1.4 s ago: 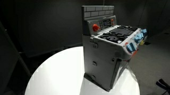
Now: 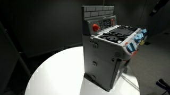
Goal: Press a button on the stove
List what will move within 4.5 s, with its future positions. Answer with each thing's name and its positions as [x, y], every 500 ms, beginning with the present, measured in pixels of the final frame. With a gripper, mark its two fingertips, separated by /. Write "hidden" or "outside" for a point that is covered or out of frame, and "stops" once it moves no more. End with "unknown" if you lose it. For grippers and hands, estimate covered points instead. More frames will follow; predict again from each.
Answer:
black robot gripper: [150, 15]/[152, 16] [136, 18]/[137, 18] [124, 20]/[126, 20] [119, 21]/[120, 21] [115, 21]/[116, 21] [113, 22]/[114, 21] [114, 22]/[115, 21] [124, 22]/[125, 21] [142, 23]/[144, 23] [155, 24]/[157, 24]

